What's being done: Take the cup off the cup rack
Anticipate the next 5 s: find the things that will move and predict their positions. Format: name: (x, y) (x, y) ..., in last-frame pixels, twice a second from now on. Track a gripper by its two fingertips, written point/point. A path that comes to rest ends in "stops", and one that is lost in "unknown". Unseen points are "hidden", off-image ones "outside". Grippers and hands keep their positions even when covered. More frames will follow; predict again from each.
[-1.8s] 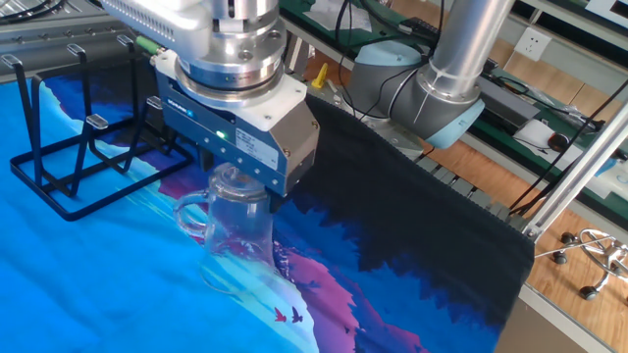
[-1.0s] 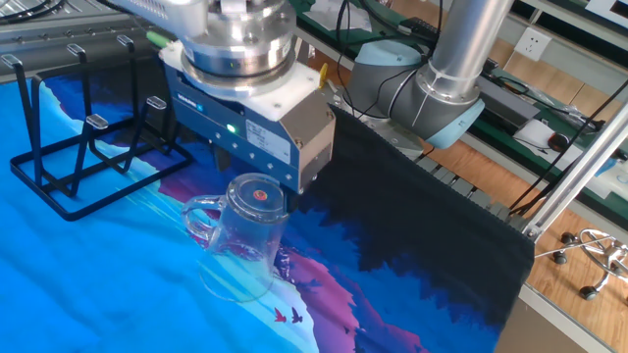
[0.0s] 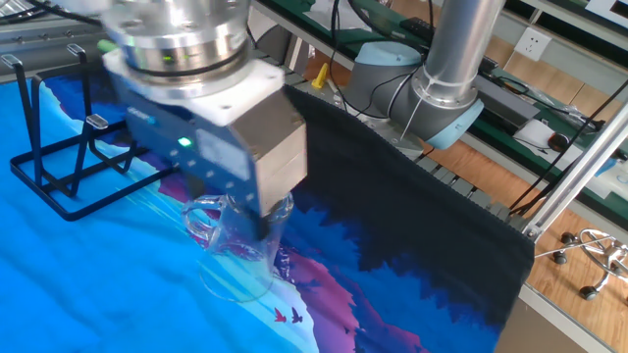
clear glass mug: (242, 238) (242, 238) (242, 238) (253, 230) (259, 200) (252, 168) stops
two-finger robot gripper: (195, 198)/(262, 239) (211, 225)/(263, 256) (229, 239)/(269, 263) (246, 216)/(278, 236) (254, 182)/(280, 200) (249, 161)/(272, 177) (220, 152)/(245, 168) (194, 150)/(220, 164) (176, 155)/(202, 169) (138, 203)/(168, 215) (96, 243)/(130, 254)

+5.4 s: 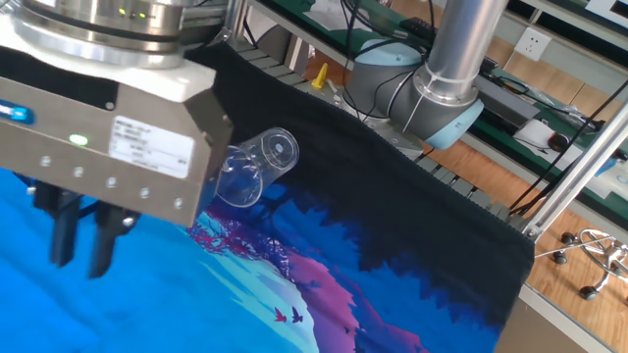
two-finger robot gripper: (60, 266)/(96, 277) (69, 267)/(103, 277) (127, 219)/(176, 237) (190, 167)/(237, 186) (217, 148)/(252, 165) (222, 176)/(245, 186) (226, 168)/(248, 176) (234, 156)/(255, 163) (239, 154)/(260, 160) (241, 160)/(263, 166) (246, 163)/(268, 169)

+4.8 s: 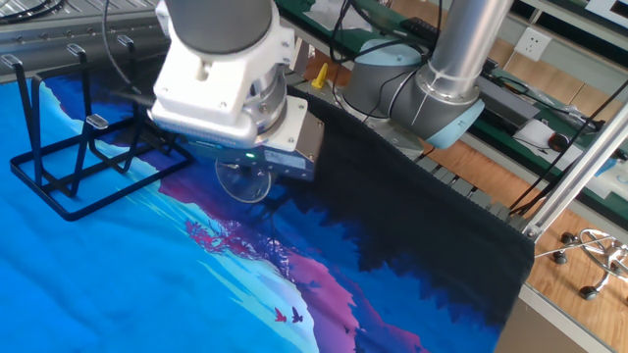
clear glass mug: (258, 164) (262, 160) (266, 151) (267, 141) (267, 140) (266, 151) (266, 155) (267, 155) (270, 153) (275, 145) (277, 136)
black metal cup rack: (99, 137) (99, 137) (99, 137) (99, 137) (99, 137) (99, 137) (100, 137) (101, 137) (109, 134) (116, 133) (118, 132)
two-finger robot gripper: (243, 166)/(265, 172) (249, 158)/(270, 164) (250, 146)/(271, 154) (247, 133)/(267, 141) (248, 131)/(267, 139) (254, 138)/(273, 147) (254, 145)/(272, 154) (248, 155)/(266, 162) (248, 156)/(267, 163) (256, 144)/(274, 153) (259, 132)/(277, 142)

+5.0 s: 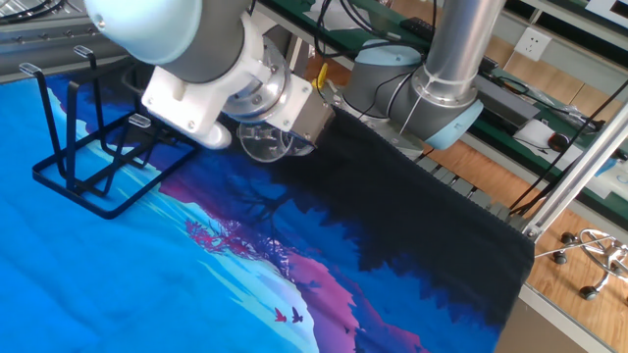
two-finger robot gripper: (259, 132)/(277, 142) (258, 121)/(276, 131) (256, 110)/(274, 121) (254, 112)/(272, 124) (245, 132)/(263, 143) (230, 165)/(249, 174) (212, 183)/(233, 191) (221, 169)/(240, 177) (229, 162)/(248, 171) (219, 175)/(239, 183) (228, 166)/(247, 175)

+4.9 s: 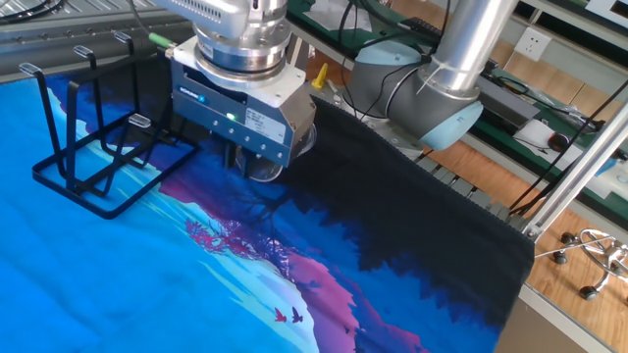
clear glass mug: (273, 147) (273, 147) (273, 147) (273, 147) (273, 147) (273, 147) (273, 147) (274, 147) (277, 137) (280, 124) (283, 117)
two-finger robot gripper: (228, 168)/(246, 176) (232, 158)/(250, 168) (244, 132)/(264, 139) (245, 133)/(265, 140) (247, 144)/(268, 151) (253, 147)/(281, 155) (258, 146)/(290, 154) (268, 143)/(300, 150) (273, 127)/(305, 133) (278, 105)/(309, 112) (284, 85)/(312, 91)

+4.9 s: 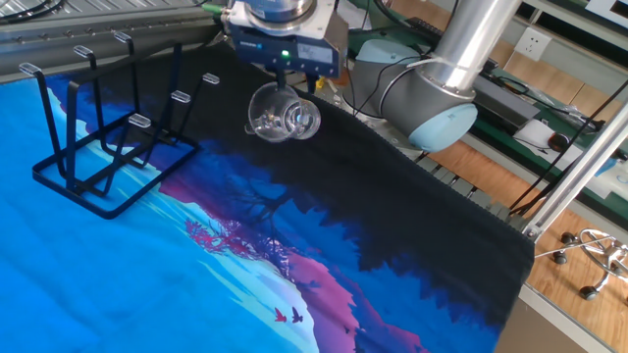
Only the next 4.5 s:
clear glass mug: (283, 113) (286, 136) stops
two-finger robot gripper: (281, 88)/(311, 94) (299, 74)/(316, 77) (288, 86)/(305, 91) (259, 89)/(273, 94) (231, 92)/(240, 97) (221, 100)/(229, 104) (218, 112)/(226, 116) (212, 131)/(220, 134) (231, 123)/(239, 126) (244, 115)/(252, 117)

